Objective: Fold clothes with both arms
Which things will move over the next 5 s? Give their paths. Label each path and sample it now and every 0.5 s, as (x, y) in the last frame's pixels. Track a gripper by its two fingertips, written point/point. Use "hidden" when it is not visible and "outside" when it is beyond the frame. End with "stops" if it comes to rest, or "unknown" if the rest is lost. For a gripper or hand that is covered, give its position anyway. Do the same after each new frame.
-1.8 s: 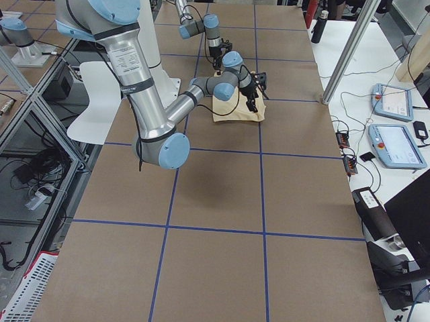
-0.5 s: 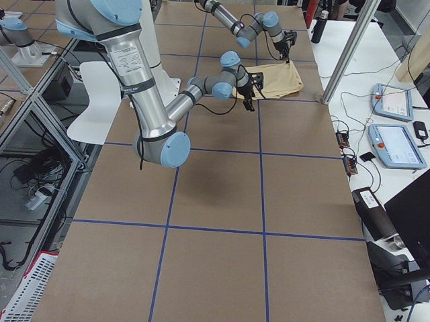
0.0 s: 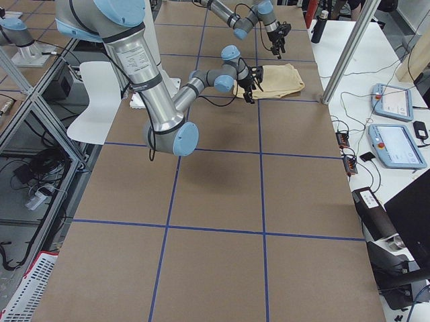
pale yellow shirt: (269, 81) (269, 81) (269, 81) (269, 81) (269, 81) (269, 81) (269, 81) (264, 85) (254, 92) stops
robot's left gripper: (283, 54)/(280, 59) (281, 50)/(275, 58) stops
robot's right gripper: (254, 91)/(253, 103) (258, 86)/(255, 97) (254, 92)/(252, 99) (254, 94)/(252, 99) (254, 93)/(253, 98) (254, 93)/(253, 99) (253, 96)/(253, 96) (251, 96)/(251, 96) (235, 103)/(235, 104) (234, 98)/(233, 104) (237, 94)/(236, 104)

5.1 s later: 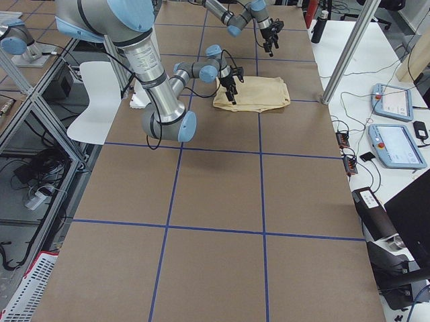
robot's left gripper: (277, 49)/(272, 57) (277, 49)/(272, 57) (277, 49)/(272, 57) (277, 49)/(272, 57) (277, 49)/(272, 57) (276, 50)/(271, 58) (276, 50)/(271, 58) (276, 50)/(271, 58) (276, 50)/(271, 58) (275, 50)/(270, 57) (252, 55)/(248, 60)
robot's right gripper: (236, 95)/(235, 104) (231, 98)/(232, 106) (229, 100)/(230, 108) (229, 100)/(229, 108) (226, 99)/(227, 106) (227, 103)/(228, 105) (229, 103)/(229, 103) (228, 108)/(228, 108) (223, 107)/(223, 112) (232, 99)/(233, 109) (233, 106)/(234, 118)

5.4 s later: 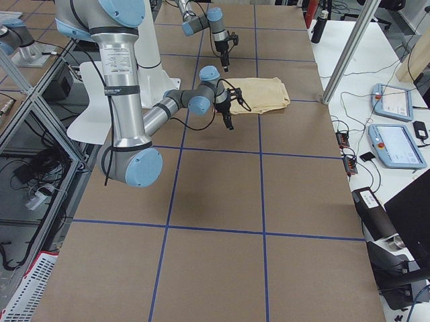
robot's left gripper: (228, 66)/(227, 72) (221, 74)/(221, 79) (219, 78)/(219, 81) (218, 79)/(217, 83) (216, 81)/(216, 83) stops
robot's right gripper: (230, 117)/(232, 129) (230, 117)/(232, 129) (230, 117)/(232, 130) (230, 117)/(232, 130) (230, 117)/(232, 130) (230, 118)/(232, 130) (230, 117)/(232, 129) (232, 109)/(232, 121) (235, 104)/(233, 113) (235, 106)/(233, 113) (235, 109)/(233, 114)

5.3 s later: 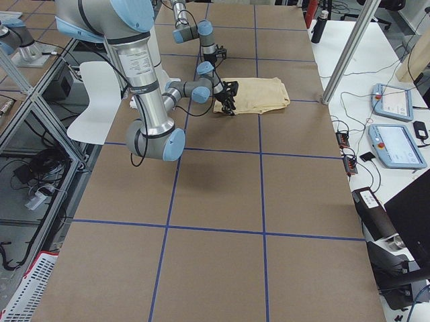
pale yellow shirt: (251, 95) (251, 95) (240, 94) (229, 93) (221, 92) (226, 94) (230, 96) (231, 97) stops
robot's left gripper: (215, 82)/(215, 82) (215, 82)/(215, 82) (214, 81)/(214, 81) (207, 68)/(207, 68) (197, 54)/(197, 54) (216, 58)/(216, 58) (238, 65)/(238, 65) (249, 75)/(249, 75) (254, 62)/(251, 67) (255, 51)/(250, 58) (256, 50)/(250, 57)
robot's right gripper: (234, 110)/(233, 115) (234, 111)/(234, 113) (233, 108)/(233, 109) (212, 93)/(212, 93) (204, 88)/(204, 88) (219, 90)/(219, 91) (234, 97)/(234, 98) (243, 106)/(243, 108) (247, 89)/(246, 100) (237, 77)/(234, 88) (236, 76)/(232, 85)

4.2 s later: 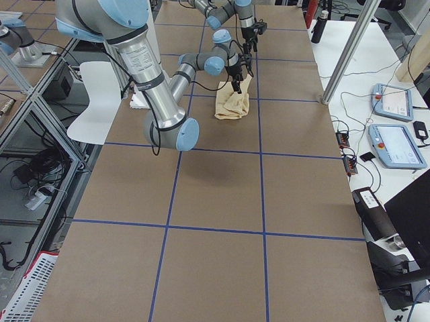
robot's right gripper: (242, 82)/(241, 94) (237, 76)/(233, 85) (235, 78)/(230, 86) (231, 80)/(227, 88) (240, 87)/(238, 94) (261, 92)/(261, 98) (264, 82)/(265, 90) (241, 81)/(240, 91) (236, 89)/(234, 98) (250, 103)/(249, 108) (267, 106)/(267, 110)

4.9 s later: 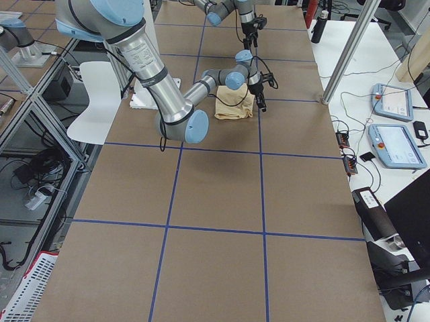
robot's left gripper: (256, 48)/(250, 55) (255, 48)/(250, 55) (250, 41)/(244, 48) (247, 23)/(240, 31) (251, 0)/(244, 8) outside outside outside stops
robot's right gripper: (264, 108)/(264, 111) (266, 99)/(267, 107) (257, 98)/(259, 109) (248, 127)/(253, 141) (229, 174)/(235, 194) (210, 198)/(212, 220) (210, 198)/(213, 221) (210, 198)/(213, 221) (210, 198)/(212, 220) (208, 198)/(209, 221) (205, 201)/(206, 224)

